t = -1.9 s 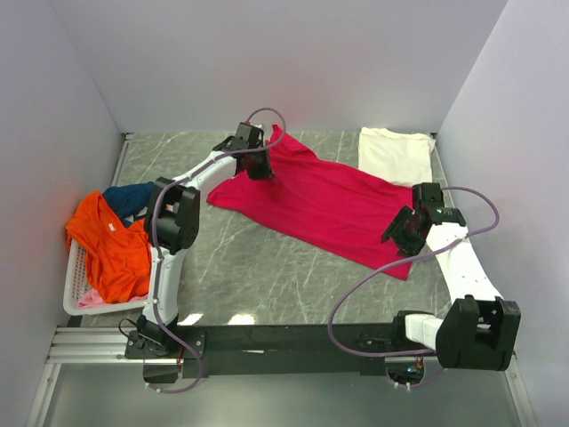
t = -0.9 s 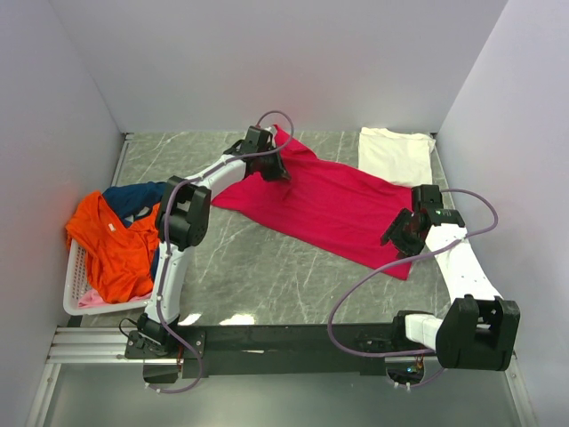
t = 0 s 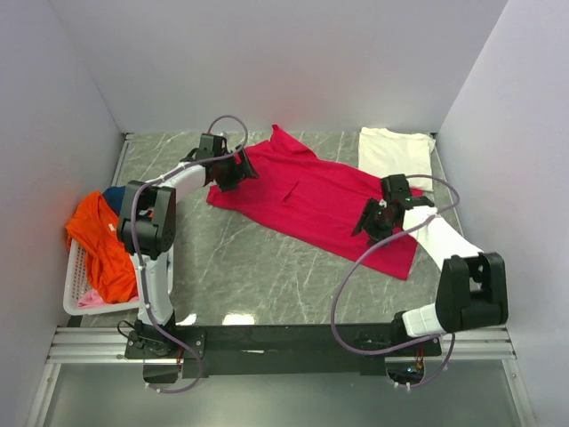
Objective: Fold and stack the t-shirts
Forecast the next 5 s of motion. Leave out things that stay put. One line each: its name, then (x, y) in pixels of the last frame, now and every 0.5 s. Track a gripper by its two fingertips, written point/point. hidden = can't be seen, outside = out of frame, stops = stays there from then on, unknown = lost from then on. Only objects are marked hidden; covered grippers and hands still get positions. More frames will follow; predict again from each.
red t-shirt: (320, 204) (318, 204) (308, 213) (300, 228) (300, 229) (300, 229) (300, 230) (302, 237) (302, 245) (301, 253) (300, 259)
robot's left gripper: (240, 187)/(259, 177) (236, 196)/(254, 186) (222, 218)/(242, 209) (213, 238)/(234, 229) (221, 216)/(243, 206) (228, 226)/(250, 217) (229, 225)/(250, 217) (230, 233)/(251, 226) (227, 246)/(249, 239) (229, 257)/(251, 249) (229, 235)/(253, 227)
robot's right gripper: (353, 235)/(367, 243) (346, 242)/(359, 249) (347, 254)/(360, 262) (350, 275)/(363, 284) (355, 246)/(370, 256) (353, 255)/(367, 263) (356, 257)/(371, 267) (361, 263)/(376, 273) (363, 270)/(378, 281) (367, 284)/(383, 294) (379, 244)/(394, 257)

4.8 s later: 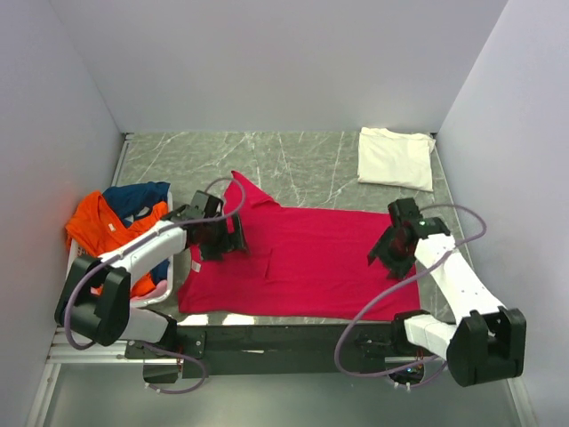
red t-shirt: (300, 259) (300, 259) (300, 259) (300, 259) (300, 259) (300, 259) (300, 259) (302, 250) (305, 231) (306, 223) (307, 229)
robot's left gripper: (224, 258)/(248, 251) (231, 198)/(254, 188) (225, 184)/(244, 171) (229, 178)/(247, 165) (229, 175)/(247, 163) (234, 173)/(246, 165) (240, 170)/(240, 170) (245, 159)/(245, 159) (245, 129)/(245, 129) (236, 151)/(236, 151) (227, 175)/(227, 175)
robot's right gripper: (371, 264)/(387, 276) (395, 234)/(408, 244) (399, 224)/(408, 230) (403, 215)/(412, 221) (403, 218)/(406, 220) (404, 216)/(404, 216) (404, 216)/(404, 216) (405, 208)/(405, 208) (408, 181)/(408, 181) (410, 187)/(410, 187) (413, 205)/(413, 205)

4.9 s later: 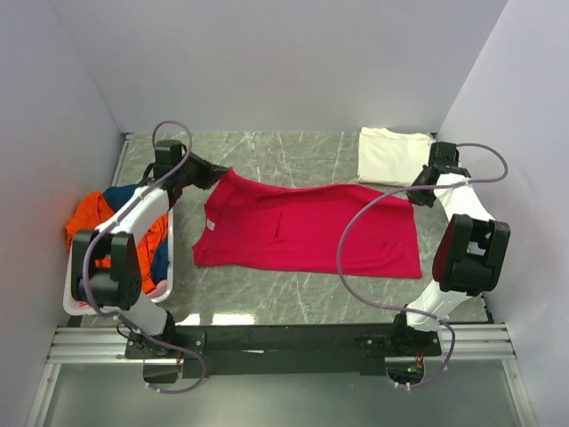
robot's left gripper: (228, 169)/(228, 169) (222, 193)/(222, 193) (220, 205)/(220, 205) (218, 225)/(218, 225) (222, 225)/(222, 225) (226, 214)/(226, 214) (226, 210)/(226, 210) stops
robot's right gripper: (412, 201)/(412, 201) (421, 212)/(421, 212) (422, 231)/(422, 231) (401, 220)/(417, 228) (381, 236)/(395, 242) (375, 235)/(389, 242) (287, 220)/(297, 221) (246, 241)/(255, 240) (247, 240)/(255, 239) (247, 238)/(253, 237) (251, 238)/(251, 238)

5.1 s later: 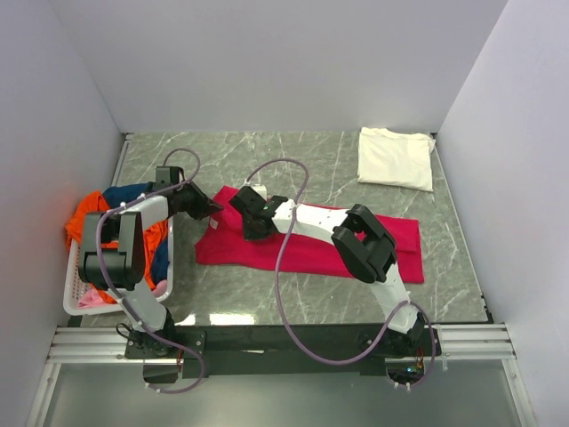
robot's left gripper: (222, 208)/(222, 208) (214, 218)/(214, 218) (214, 215)/(214, 215) (214, 216)/(214, 216) (214, 212)/(214, 212) (214, 214)/(214, 214) (210, 225)/(210, 225) (213, 240)/(213, 240) (211, 246)/(213, 244) (204, 235)/(216, 227) (230, 227)/(244, 217)
robot's right gripper: (251, 237)/(251, 237) (256, 232)/(256, 232) (252, 238)/(254, 237) (248, 238)/(254, 237) (253, 237)/(254, 237) (259, 234)/(259, 234) (263, 236)/(263, 236) (268, 247)/(268, 247) (269, 250)/(271, 250) (270, 242)/(280, 240) (313, 227)/(324, 229)

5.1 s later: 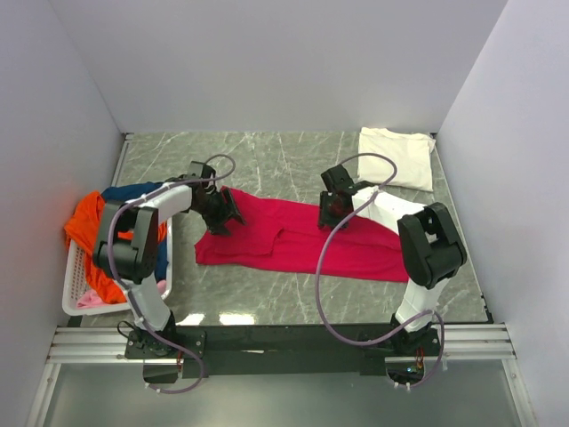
robot's left gripper: (232, 234)/(246, 224) (236, 220)/(248, 209) (240, 189)/(252, 180) (245, 174)/(259, 167) (247, 208)/(263, 201) (245, 212)/(261, 204) (245, 213)/(260, 205) (256, 188)/(270, 180) (267, 175)/(280, 169) (272, 169)/(285, 162) (273, 195)/(286, 189)
robot's right gripper: (320, 228)/(330, 229) (322, 230)/(331, 231) (315, 242)/(324, 243) (324, 241)/(334, 242) (333, 263)/(343, 265) (336, 254)/(347, 256) (339, 256)/(349, 259) (326, 261)/(336, 263) (301, 272)/(311, 274) (298, 261)/(308, 262) (309, 282)/(319, 282)

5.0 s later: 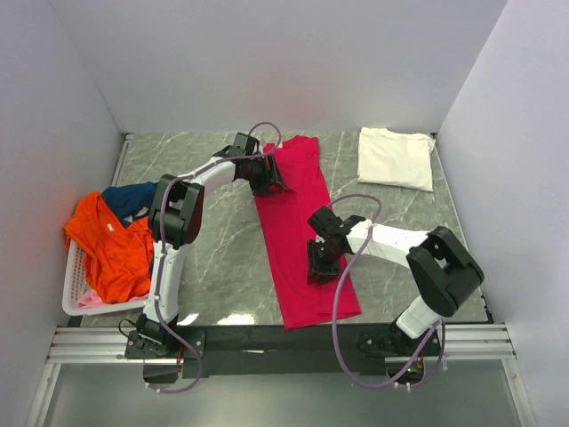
red t-shirt: (302, 231) (297, 228) (296, 227) (295, 226) (295, 226) (295, 226) (295, 226) (295, 226) (295, 226) (295, 225) (293, 218)
robot's left gripper: (273, 195)/(286, 189) (274, 187)/(287, 180) (273, 178)/(287, 171) (257, 186)/(275, 180) (250, 272)/(270, 266) (246, 289)/(266, 283) (250, 300)/(269, 295) (256, 309)/(270, 306) (268, 310)/(271, 310) (264, 304)/(264, 304) (268, 287)/(268, 287)
robot's right gripper: (308, 282)/(318, 283) (296, 279)/(306, 280) (291, 269)/(302, 270) (321, 289)/(333, 289) (337, 309)/(349, 310) (331, 304)/(343, 306) (336, 310)/(337, 310) (333, 311)/(333, 311) (333, 310)/(333, 310) (335, 308)/(335, 308) (324, 286)/(324, 286)

